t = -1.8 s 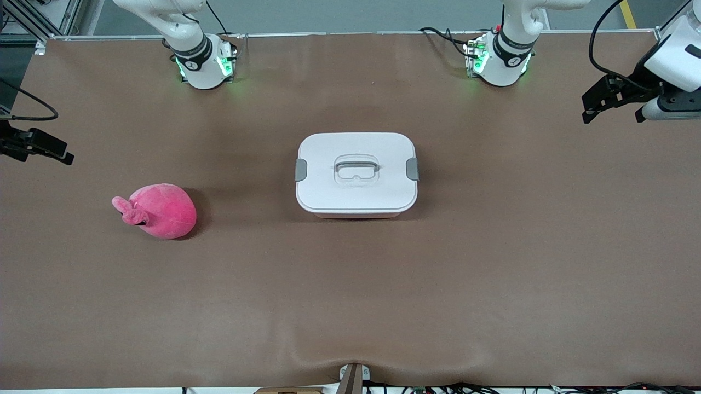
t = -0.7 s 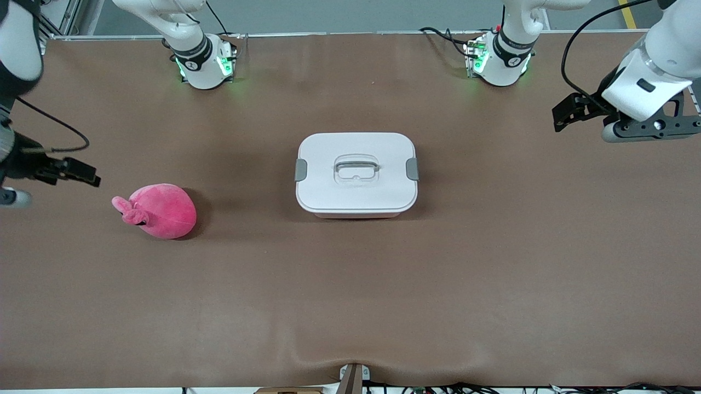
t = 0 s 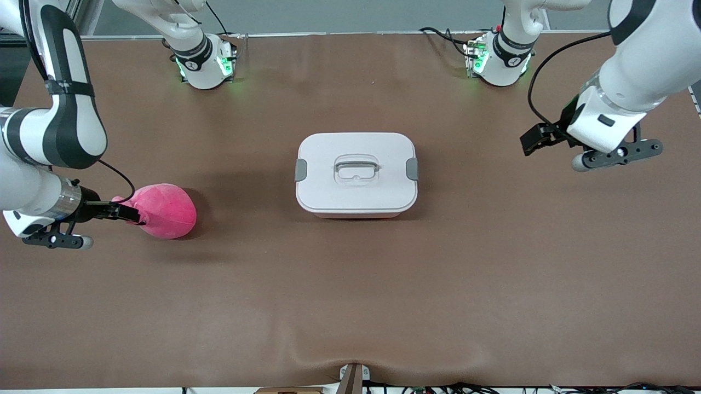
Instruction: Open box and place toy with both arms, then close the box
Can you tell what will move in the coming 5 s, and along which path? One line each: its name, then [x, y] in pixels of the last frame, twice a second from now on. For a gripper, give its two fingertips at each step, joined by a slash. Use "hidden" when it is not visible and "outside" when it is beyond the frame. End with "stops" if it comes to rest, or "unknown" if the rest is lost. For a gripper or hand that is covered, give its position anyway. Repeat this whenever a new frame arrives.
pink plush toy: [158, 211] [158, 211] [158, 211] [159, 211] [162, 211] [159, 211] [149, 210] [158, 203] [160, 202] [168, 210] [183, 216]
robot's left gripper: [526, 152]/[567, 144] [494, 150]/[533, 137] [467, 139]/[504, 123] [442, 134]/[474, 112] [397, 152]/[414, 123] [373, 168]/[378, 138] [365, 175]/[364, 148] [355, 172]/[356, 150] [353, 170]/[354, 152] [354, 167]/[354, 162] [354, 167]/[354, 165]
robot's right gripper: [103, 215]/[136, 218] [113, 210]/[139, 215] [124, 213]/[138, 215] [133, 212]/[135, 212] [132, 208]/[134, 208] [122, 206]/[124, 205] [117, 200]/[119, 199] [131, 192]/[133, 190] [136, 190]/[137, 188] [145, 195]/[146, 193] [164, 203]/[165, 201]

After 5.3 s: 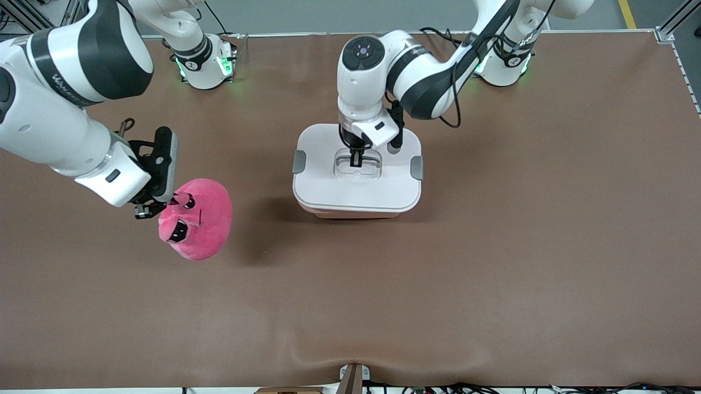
pink plush toy: [195, 219] [229, 200] [272, 180] [302, 170] [310, 168] [311, 168] [349, 173] [366, 180] [366, 182] hidden hidden
white box lid with handle: [357, 169] [396, 173] [451, 185] [502, 201] [526, 209] [515, 206] [507, 203] [479, 192] [426, 175] [392, 170] [369, 171]
robot's left gripper: [356, 162]/[356, 160] [387, 163]/[387, 160] [454, 179]/[454, 177] [507, 196]/[508, 193] [532, 206]/[533, 204] [520, 205]/[522, 203] [514, 201]/[515, 198] [488, 190]/[489, 188] [427, 170]/[428, 167] [381, 165]/[381, 163] [363, 165]/[363, 162]
robot's right gripper: [175, 201]/[175, 199] [218, 187]/[217, 185] [267, 155]/[266, 153] [296, 146]/[296, 144] [306, 143]/[305, 141] [313, 141]/[312, 140] [318, 150]/[310, 133] [279, 179]/[274, 143] [223, 191]/[235, 154] [153, 183]/[183, 154] [72, 190]/[111, 170]

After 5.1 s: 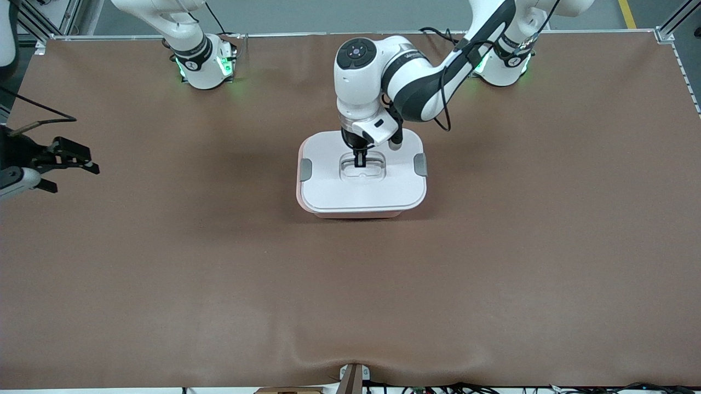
robot's left gripper: [360, 165]/[360, 163] [354, 164]/[354, 162] [352, 165]/[352, 163] [353, 166]/[353, 164] [354, 167]/[354, 165] [354, 167]/[354, 165] [357, 173]/[358, 164] [374, 187]/[381, 158] [439, 197]/[456, 165] [526, 193]/[558, 167] [584, 162]/[633, 151]
robot's right gripper: [58, 188]/[97, 171] [52, 174]/[92, 171] [56, 164]/[94, 166] [52, 158]/[90, 161] [38, 154]/[80, 158] [42, 155]/[84, 158] [41, 155]/[82, 158] [37, 155]/[79, 158] [42, 159]/[84, 162] [45, 159]/[88, 161] [47, 160]/[91, 161]

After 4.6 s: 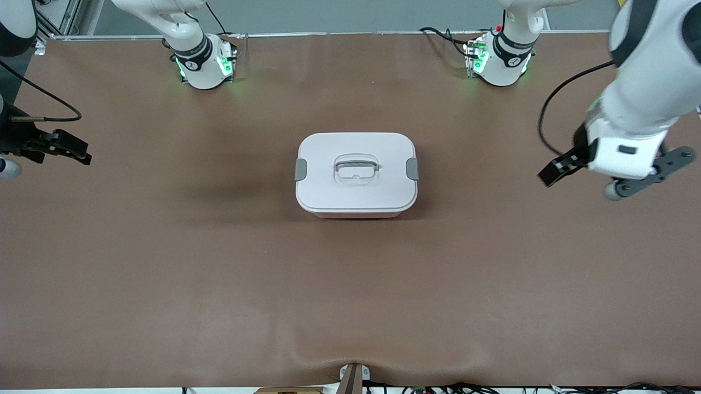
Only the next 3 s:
robot's left gripper: [549, 182]/[587, 161] [596, 150]/[648, 140] [627, 125]/[680, 125] [616, 122]/[667, 122] [614, 126]/[662, 119] [612, 125]/[658, 115] [611, 117]/[658, 110]

